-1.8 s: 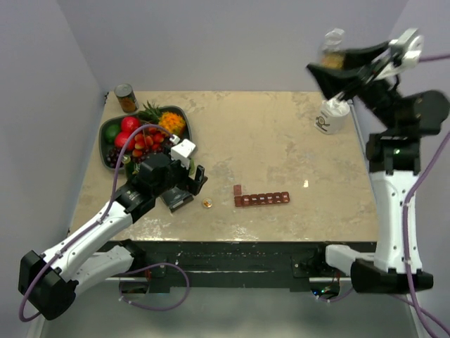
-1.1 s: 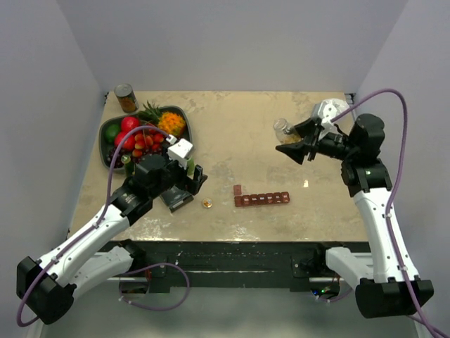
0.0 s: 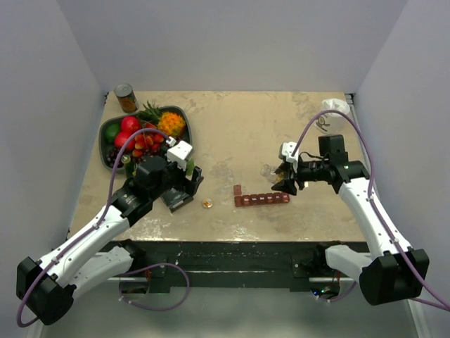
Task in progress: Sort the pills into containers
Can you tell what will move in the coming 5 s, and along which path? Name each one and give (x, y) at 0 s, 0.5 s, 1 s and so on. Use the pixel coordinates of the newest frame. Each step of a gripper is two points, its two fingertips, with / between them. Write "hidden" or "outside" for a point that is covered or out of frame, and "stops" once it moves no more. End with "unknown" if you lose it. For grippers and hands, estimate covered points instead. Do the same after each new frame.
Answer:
clear pill bottle: (273, 174) (268, 186) (257, 196) (252, 196) (251, 196) (250, 196) stops
robot's left gripper: (181, 163)/(202, 177) (181, 163)/(202, 177) (179, 163)/(200, 176) (163, 161)/(188, 171) (155, 160)/(181, 167) stops
robot's right gripper: (272, 187)/(274, 173) (263, 196)/(264, 183) (260, 205)/(259, 192) (257, 208)/(256, 195) (257, 211)/(257, 198) stops

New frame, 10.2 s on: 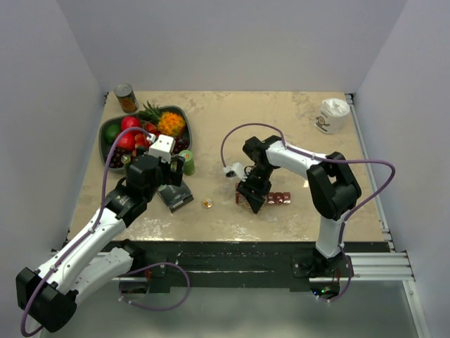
clear pill bottle: (247, 196) (247, 195) (247, 193) (248, 179) (253, 147) (263, 114) (282, 143) (287, 168) (286, 174) stops
robot's left gripper: (155, 159)/(181, 166) (155, 159)/(181, 166) (155, 159)/(181, 167) (168, 160)/(191, 171) (193, 173)/(208, 189) (200, 191)/(215, 206) (200, 196)/(217, 208) (204, 200)/(220, 212) (203, 199)/(220, 210) (204, 194)/(221, 204) (204, 198)/(218, 206)
robot's right gripper: (256, 211)/(259, 203) (255, 209)/(259, 201) (255, 209)/(259, 201) (253, 196)/(255, 186) (254, 158)/(259, 143) (259, 124)/(269, 111) (275, 154)/(286, 141) (276, 179)/(285, 166) stops

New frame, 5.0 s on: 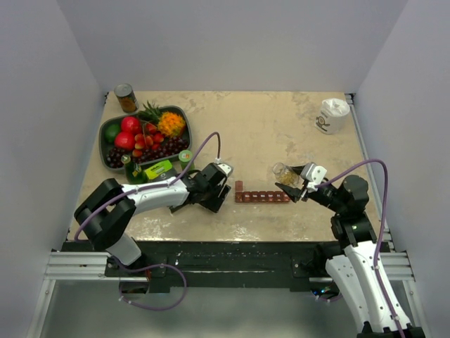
clear pill bottle: (285, 175) (285, 175) (281, 175) (280, 170) (279, 174) (277, 180) (274, 183) (274, 184) (275, 184) (271, 188) (264, 189)
gold bottle cap: hidden hidden hidden hidden hidden (247, 184) (258, 181) (264, 179) (266, 180) (263, 182) (257, 181)
robot's left gripper: (204, 198)/(218, 206) (206, 201)/(215, 207) (232, 187)/(239, 193) (233, 184)/(237, 188) (237, 184)/(239, 187) (247, 184)/(247, 184) (260, 180)/(260, 180) (264, 179)/(265, 179) (265, 177)/(269, 178) (264, 183)/(265, 190) (263, 178)/(262, 197)
robot's right gripper: (276, 181)/(284, 167) (276, 181)/(284, 167) (273, 184)/(280, 170) (276, 176)/(281, 162) (278, 187)/(282, 173) (277, 192)/(279, 177) (273, 195)/(275, 181) (274, 196)/(276, 182) (275, 196)/(279, 182) (269, 206)/(272, 195) (261, 202)/(261, 190)

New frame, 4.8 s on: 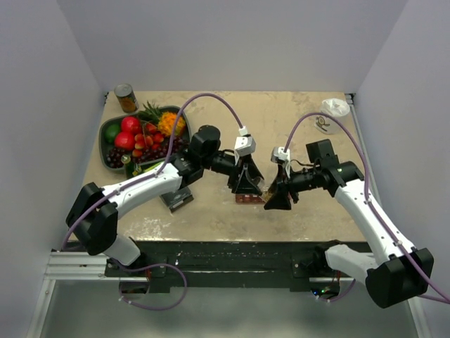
clear pill bottle: (266, 191) (260, 185) (264, 181) (269, 170) (271, 166) (271, 167) (267, 173) (262, 180) (261, 180) (264, 177) (269, 170)
gold bottle cap: (259, 183) (254, 178) (257, 175) (261, 166) (263, 162) (263, 163) (260, 167) (256, 174) (254, 174) (256, 172) (261, 167)
robot's left gripper: (264, 180)/(262, 193) (255, 171)/(255, 195) (226, 171)/(233, 194) (224, 166)/(235, 170) (238, 157)/(249, 152) (255, 155)/(269, 156) (264, 160)/(269, 163) (262, 172)/(262, 182) (243, 159)/(246, 190) (220, 153)/(230, 173) (229, 166)/(237, 166)
robot's right gripper: (264, 206)/(265, 195) (260, 201)/(260, 189) (263, 197)/(263, 183) (270, 183)/(273, 168) (271, 178)/(275, 163) (271, 178)/(275, 164) (271, 179)/(275, 164) (264, 195)/(265, 182) (259, 195)/(259, 182) (263, 193)/(264, 179) (271, 183)/(274, 168)

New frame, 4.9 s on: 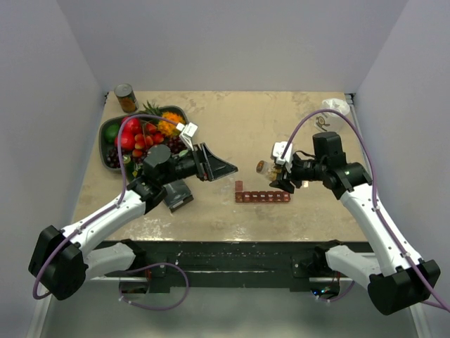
clear pill bottle: (269, 170) (270, 170) (270, 170) (270, 170) (271, 170) (271, 171) (271, 172) (265, 179) (261, 175) (265, 171) (269, 169)
robot's left gripper: (228, 166)/(237, 168) (237, 170)/(244, 167) (242, 172)/(249, 170) (248, 170)/(255, 168) (259, 171)/(265, 168) (263, 167)/(268, 167) (264, 168)/(268, 171) (264, 171)/(265, 176) (255, 164)/(255, 179) (229, 155)/(235, 173) (249, 161)/(259, 167)
robot's right gripper: (270, 183)/(273, 169) (272, 182)/(275, 167) (271, 182)/(274, 168) (271, 183)/(274, 168) (271, 182)/(274, 168) (271, 183)/(274, 168) (270, 186)/(273, 172) (260, 195)/(262, 184) (257, 192)/(257, 180) (262, 187)/(263, 173) (271, 180)/(274, 165)

